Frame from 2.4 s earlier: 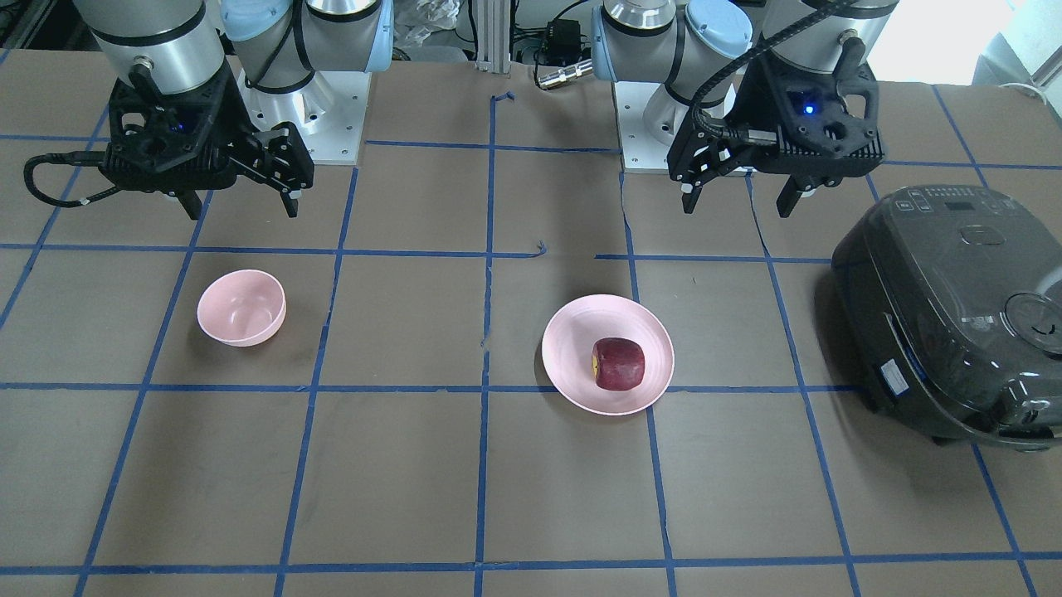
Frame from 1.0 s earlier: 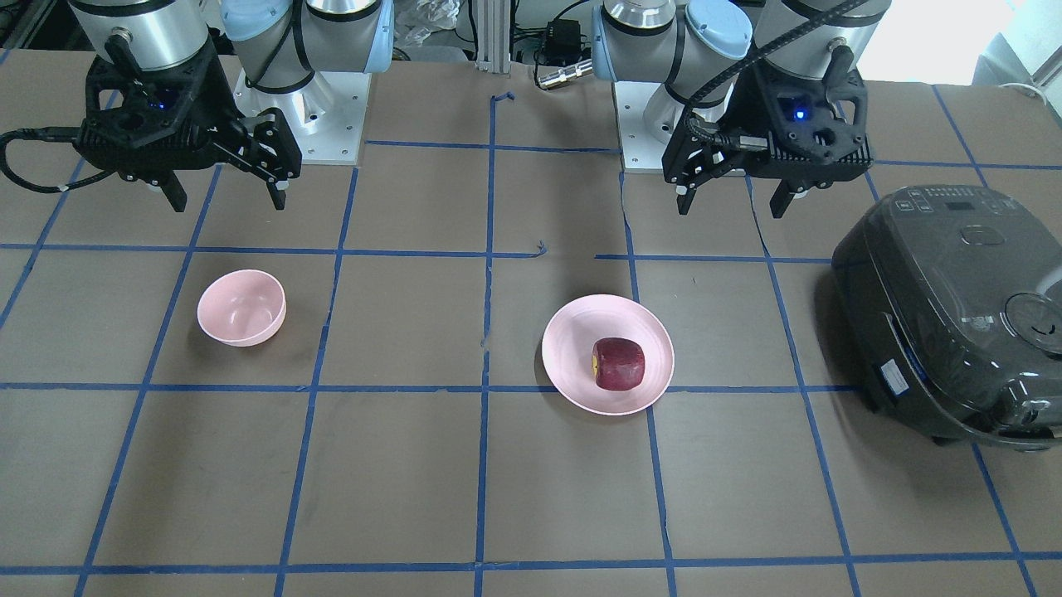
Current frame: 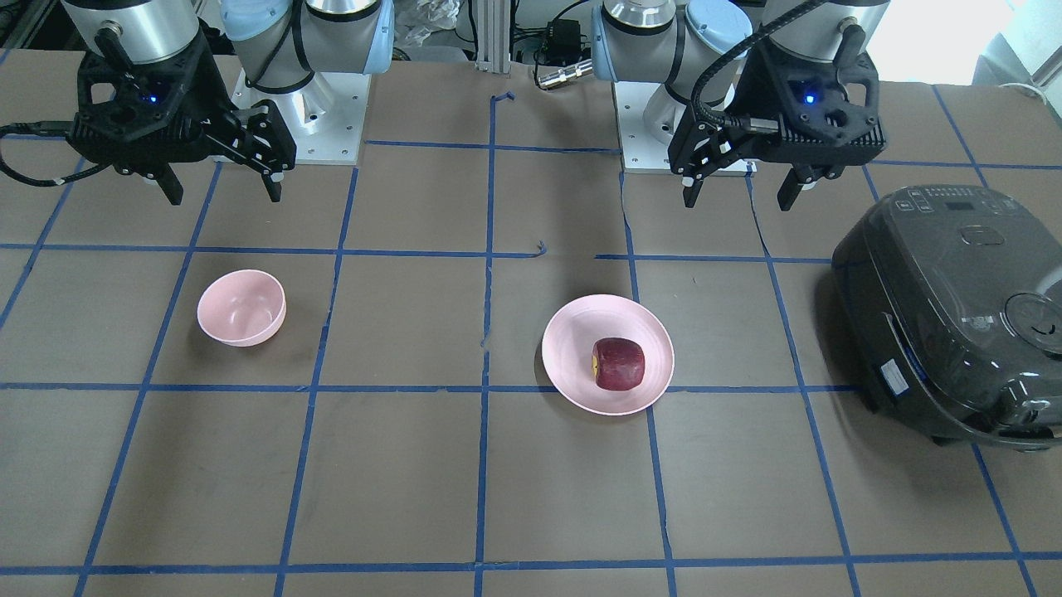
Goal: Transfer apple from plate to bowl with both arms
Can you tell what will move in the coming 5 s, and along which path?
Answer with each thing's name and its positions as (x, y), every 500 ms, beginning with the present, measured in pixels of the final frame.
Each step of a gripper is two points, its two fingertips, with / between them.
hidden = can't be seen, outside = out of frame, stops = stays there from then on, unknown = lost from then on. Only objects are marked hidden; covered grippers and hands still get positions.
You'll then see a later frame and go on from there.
small pink bowl: (241, 308) (241, 308) (241, 308) (241, 308) (241, 308) (241, 308) (241, 308) (242, 309) (245, 309) (248, 310) (270, 315)
robot's left gripper: (778, 205)/(692, 203) (778, 197)/(692, 198) (779, 198)/(694, 199) (779, 200)/(693, 201) (762, 231)/(679, 233) (690, 290)/(617, 292) (654, 328)/(589, 331) (649, 336)/(586, 338) (649, 344)/(587, 345) (648, 355)/(587, 355) (648, 363)/(588, 364)
robot's right gripper: (274, 196)/(184, 199) (279, 188)/(192, 190) (285, 185)/(199, 188) (285, 188)/(198, 190) (270, 205)/(184, 206) (201, 247)/(119, 247) (189, 288)/(119, 293) (223, 312)/(163, 319) (247, 313)/(194, 320) (231, 317)/(215, 319) (217, 324)/(213, 325)

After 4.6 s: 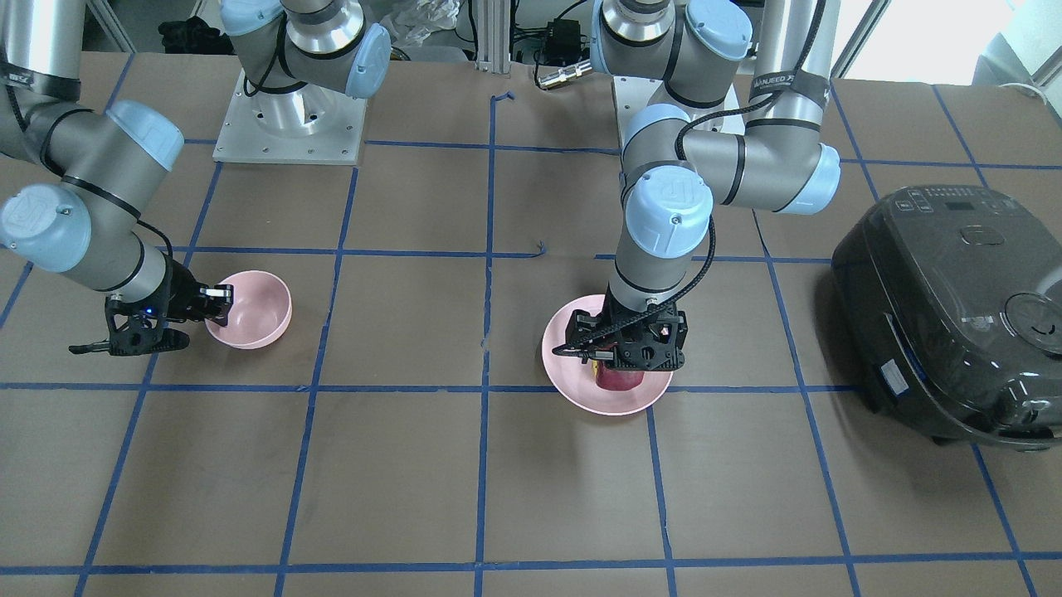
dark red apple: (617, 363) (617, 363) (616, 363) (613, 364) (610, 365) (571, 352) (524, 336) (477, 320) (449, 312) (430, 307) (414, 304)
small pink bowl: (249, 310) (278, 316) (311, 319) (356, 314) (401, 309) stops
robot's left gripper: (648, 360)/(587, 360) (650, 363)/(591, 364) (645, 365)/(589, 366) (635, 367)/(590, 367) (634, 366)/(588, 366) (604, 357)/(558, 359) (559, 346)/(512, 352) (499, 319)/(452, 326) (460, 302)/(412, 308) (442, 300)/(395, 307) (436, 301)/(390, 307)
robot's right gripper: (225, 319)/(218, 320) (221, 326)/(217, 327) (307, 325)/(304, 325) (377, 313)/(374, 314) (381, 313)/(378, 313) (383, 313)/(369, 314) (371, 311)/(314, 314) (272, 293)/(198, 288) (206, 285)/(130, 273) (195, 282)/(117, 269) (194, 281)/(116, 267)

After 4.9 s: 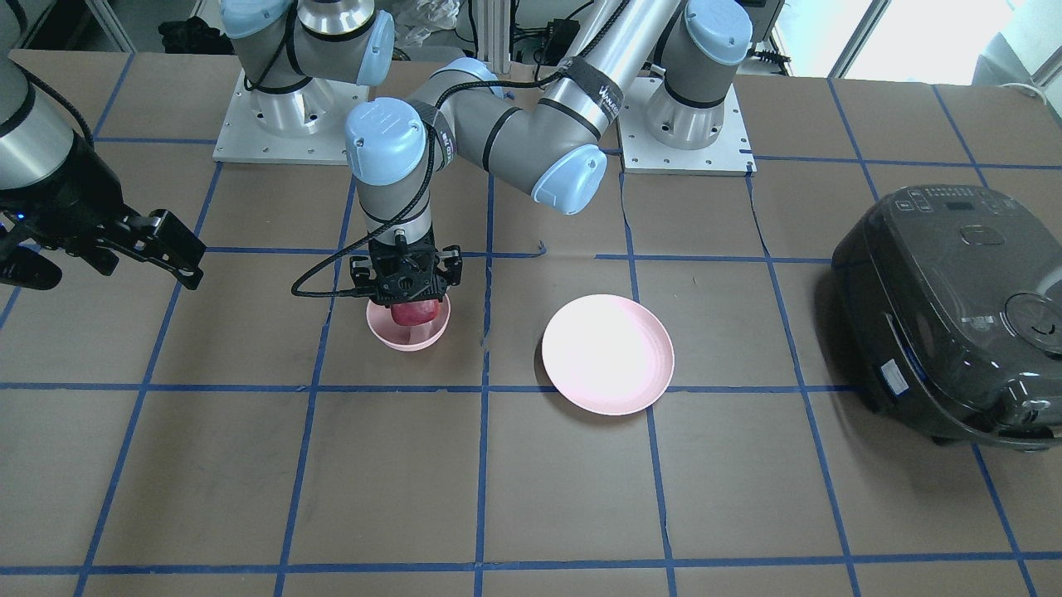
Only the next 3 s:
robot's left gripper: (437, 300)/(390, 307) (433, 305)/(385, 311) (440, 300)/(378, 307) (501, 298)/(435, 302) (635, 276)/(563, 279) (744, 245)/(664, 248) (751, 250)/(670, 254)
robot's right gripper: (194, 281)/(116, 268) (193, 280)/(115, 267) (191, 273)/(112, 259) (190, 273)/(111, 259) (192, 263)/(110, 246) (255, 244)/(171, 230) (297, 219)/(210, 210)

